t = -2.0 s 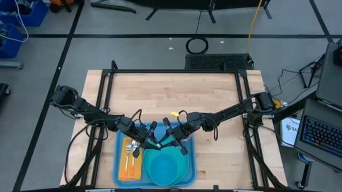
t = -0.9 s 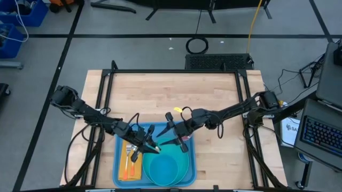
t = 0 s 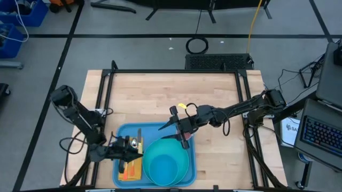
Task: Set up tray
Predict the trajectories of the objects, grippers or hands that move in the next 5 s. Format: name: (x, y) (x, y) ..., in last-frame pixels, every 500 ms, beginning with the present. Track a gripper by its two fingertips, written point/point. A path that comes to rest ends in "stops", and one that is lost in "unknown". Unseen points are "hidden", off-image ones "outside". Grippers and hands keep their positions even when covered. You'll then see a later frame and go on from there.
knife with pale yellow handle: (140, 143) (136, 140) (135, 143) (135, 147) (137, 153) (138, 154) (138, 155) (138, 155) stops
robot's left gripper: (144, 153)/(143, 155) (139, 155)/(139, 156) (136, 161)/(135, 162) (136, 167)/(136, 167) (137, 173)/(138, 173) (138, 173)/(139, 173) (137, 174)/(138, 174) (135, 176)/(137, 176) (137, 173)/(138, 173) stops
robot's right gripper: (160, 137)/(158, 129) (159, 130)/(158, 123) (159, 125)/(157, 118) (159, 125)/(158, 118) (159, 125)/(158, 118) (159, 127)/(158, 119) (159, 127)/(158, 120) (160, 127)/(158, 119) (160, 127)/(158, 119) (166, 115)/(165, 109) (173, 126)/(171, 123)

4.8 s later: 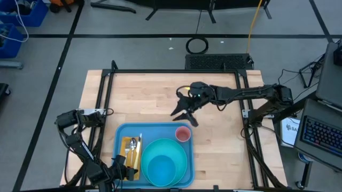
robot's right gripper: (171, 119)/(170, 115) (167, 130)/(164, 126) (154, 133)/(151, 127) (150, 130)/(148, 125) (149, 132)/(147, 126) (146, 136)/(144, 130) (144, 136)/(142, 131) (145, 140)/(143, 136) (144, 138)/(143, 136) stops

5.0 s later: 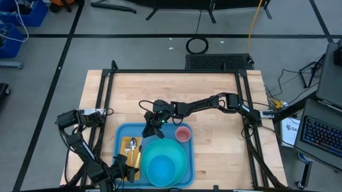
robot's left gripper: (138, 169)/(139, 169) (138, 169)/(139, 169) (138, 167)/(140, 169) (138, 167)/(140, 169) (137, 167)/(140, 170) (136, 165)/(142, 171) (135, 162)/(140, 172) (135, 160)/(139, 171) stops

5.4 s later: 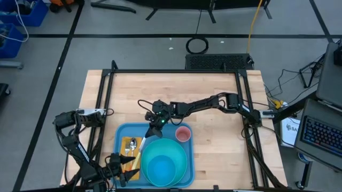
robot's right gripper: (145, 136)/(145, 136) (141, 139)/(141, 139) (143, 134)/(143, 134) (145, 135)/(145, 135) (146, 136)/(146, 136) (145, 135)/(145, 134) (144, 135)/(144, 135) (142, 135)/(142, 133) (140, 135)/(140, 133) (139, 133)/(139, 131) (137, 132)/(137, 130)

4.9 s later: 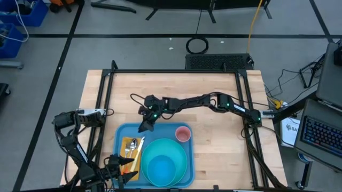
robot's left gripper: (134, 160)/(138, 172) (135, 160)/(139, 172) (138, 161)/(142, 173) (138, 160)/(142, 172) (140, 159)/(146, 170) (141, 157)/(148, 168) (143, 156)/(150, 165) (141, 158)/(149, 169) (133, 160)/(143, 169) (130, 158)/(140, 166) (135, 158)/(141, 165)
robot's right gripper: (138, 132)/(138, 129) (136, 139)/(134, 137) (145, 137)/(145, 136) (185, 130)/(185, 130) (206, 125)/(206, 125) (213, 124)/(213, 124) stops

